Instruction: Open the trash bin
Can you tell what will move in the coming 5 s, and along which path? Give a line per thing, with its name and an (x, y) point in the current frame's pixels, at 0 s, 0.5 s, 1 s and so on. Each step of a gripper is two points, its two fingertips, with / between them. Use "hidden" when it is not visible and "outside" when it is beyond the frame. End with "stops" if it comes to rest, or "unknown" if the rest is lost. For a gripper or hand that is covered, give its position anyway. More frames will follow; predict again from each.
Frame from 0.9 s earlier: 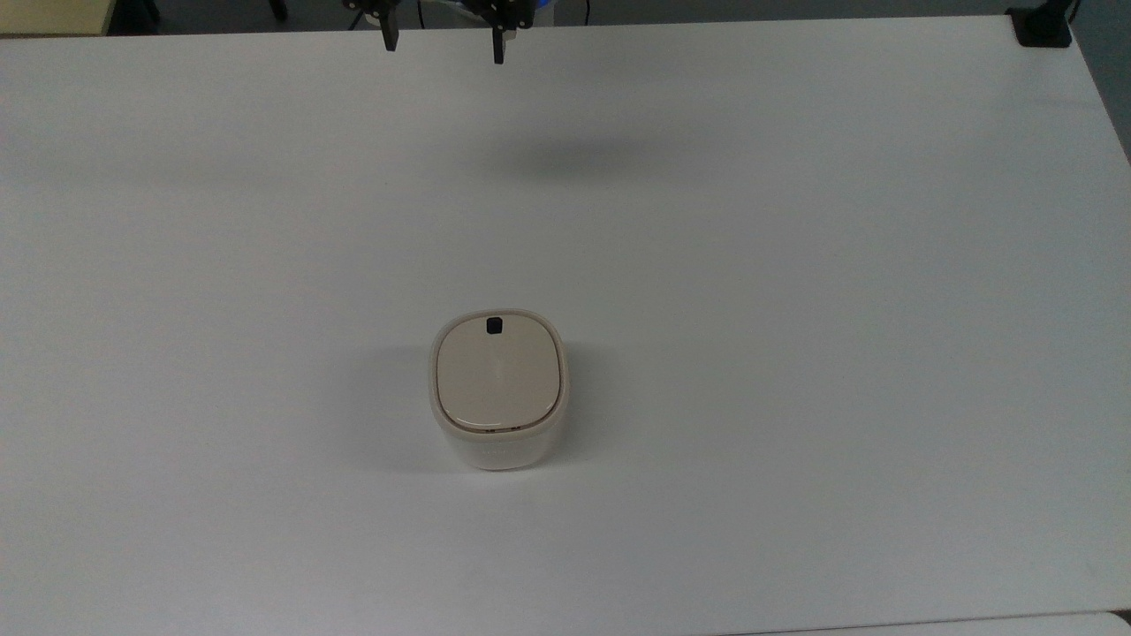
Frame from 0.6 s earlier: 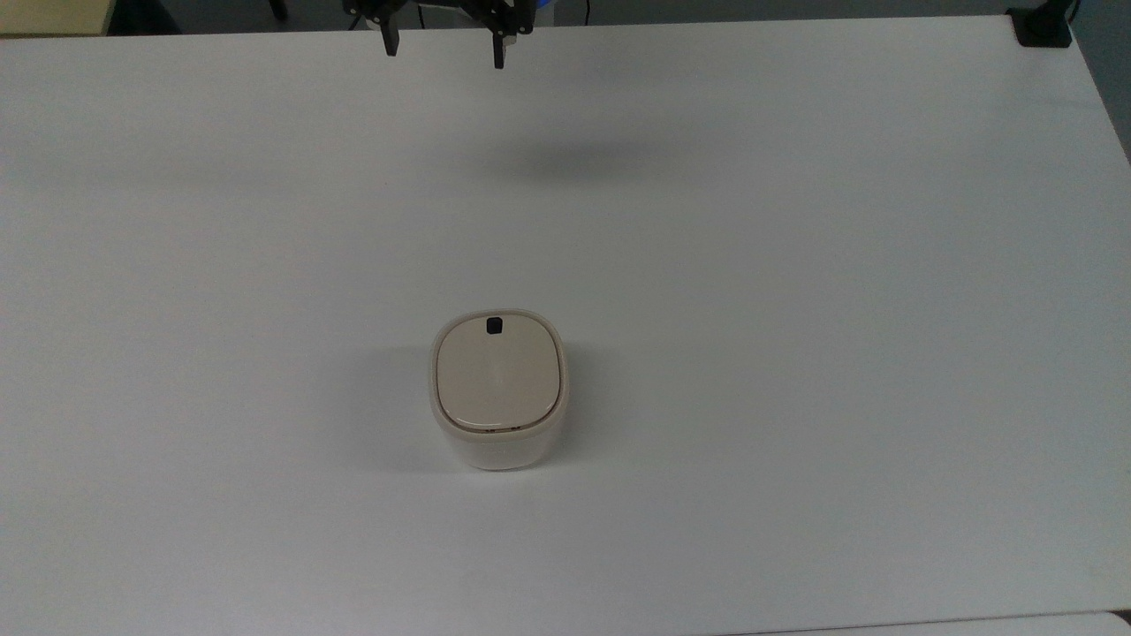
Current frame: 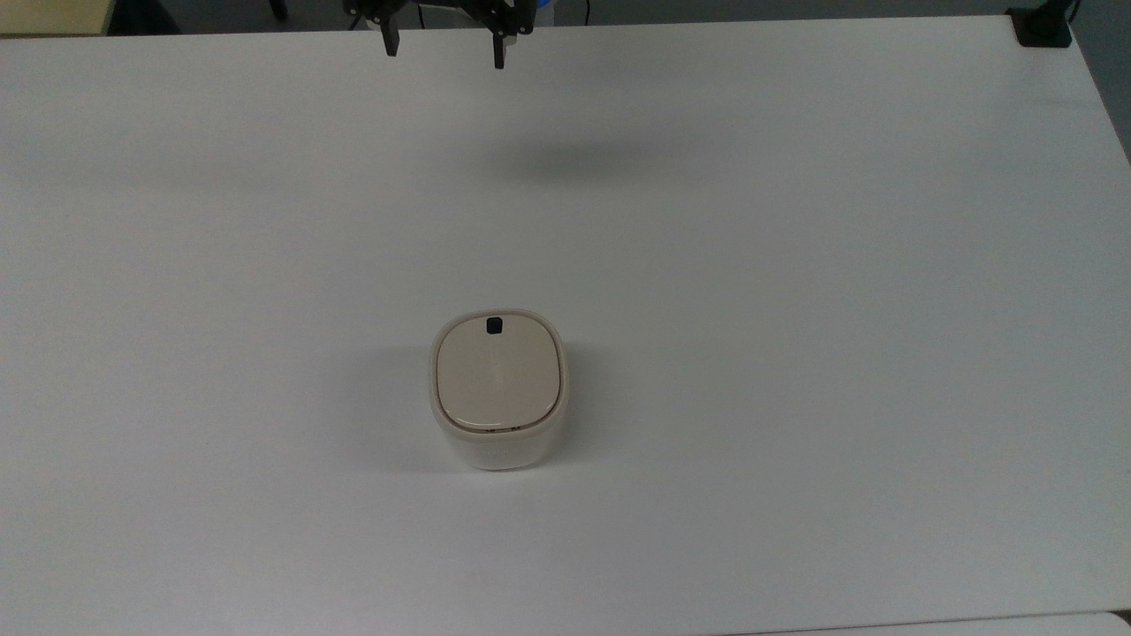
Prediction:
gripper: (401, 53)/(497, 64) (396, 65)/(495, 64) (416, 126)/(483, 128) (472, 190)/(482, 192) (479, 241)/(479, 241) (499, 295)/(499, 295) (506, 336)/(506, 336) (499, 345)/(499, 346) (473, 334)/(473, 334) (443, 215)/(445, 216) (440, 136)/(446, 138)

